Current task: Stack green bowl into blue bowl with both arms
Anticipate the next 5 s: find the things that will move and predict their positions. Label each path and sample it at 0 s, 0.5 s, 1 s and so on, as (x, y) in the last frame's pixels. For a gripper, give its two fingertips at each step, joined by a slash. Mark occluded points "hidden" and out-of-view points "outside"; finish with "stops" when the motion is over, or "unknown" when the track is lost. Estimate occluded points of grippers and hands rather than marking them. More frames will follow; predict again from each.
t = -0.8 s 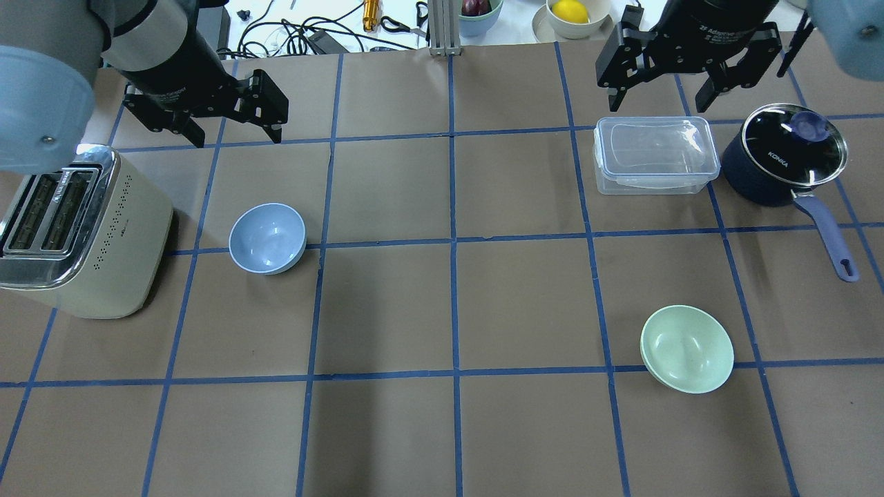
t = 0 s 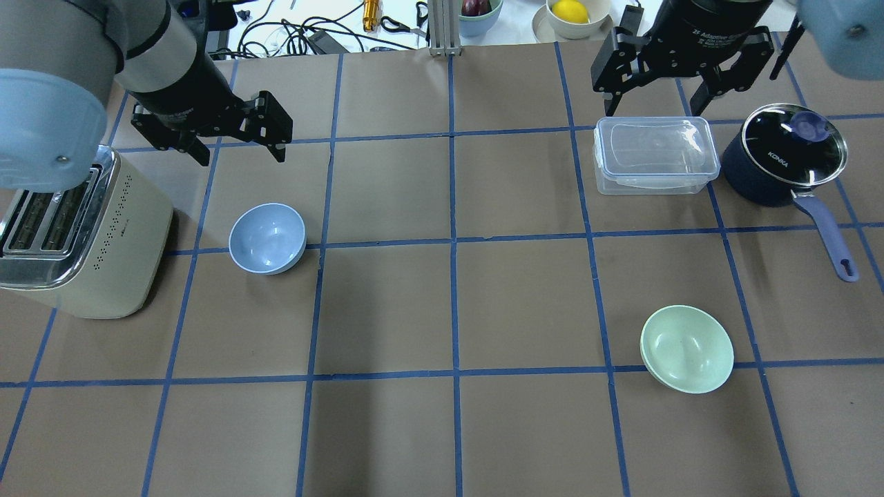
blue bowl: (267, 239) (267, 239) (267, 239) (280, 237) (307, 235) (382, 246) (430, 264) (441, 271) stops
green bowl: (687, 349) (687, 349) (687, 349) (687, 349) (687, 349) (687, 349) (687, 349) (686, 348) (684, 347) (673, 309) (604, 248)
robot's left gripper: (212, 163)/(281, 159) (259, 221)/(314, 219) (278, 232)/(324, 234) (294, 247)/(313, 248) (317, 240)/(319, 240) (429, 237)/(432, 237) (468, 261)/(470, 261) (470, 260)/(483, 257) (375, 205)/(426, 201) (244, 172)/(309, 174) (192, 169)/(265, 169)
robot's right gripper: (610, 110)/(689, 111) (610, 112)/(688, 113) (613, 120)/(690, 120) (670, 130)/(745, 126) (732, 175)/(800, 170) (726, 236)/(788, 232) (704, 310)/(761, 303) (695, 339)/(740, 329) (716, 340)/(725, 338) (714, 307)/(716, 307) (654, 251)/(656, 252)

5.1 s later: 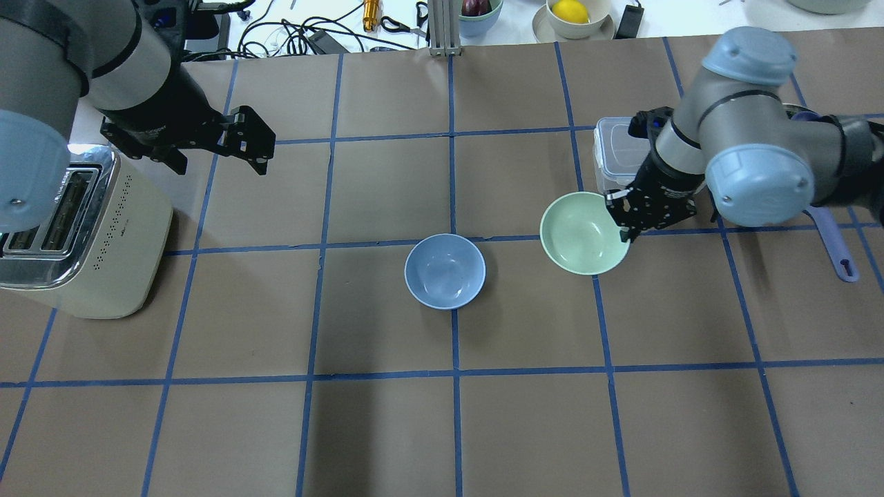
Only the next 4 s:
green bowl: (584, 233) (493, 211) (451, 236) (440, 255) (445, 268) stops
robot's left gripper: (189, 168)/(262, 167) (177, 141)/(251, 140) (176, 129)/(251, 127) (184, 132)/(257, 130) stops
robot's right gripper: (628, 239)/(630, 239) (534, 214)/(536, 214) (490, 243)/(492, 243) (481, 259)/(483, 259) (479, 263)/(491, 264) (494, 195)/(549, 198) (581, 117)/(651, 113) (639, 117)/(710, 109) (637, 113)/(715, 109)

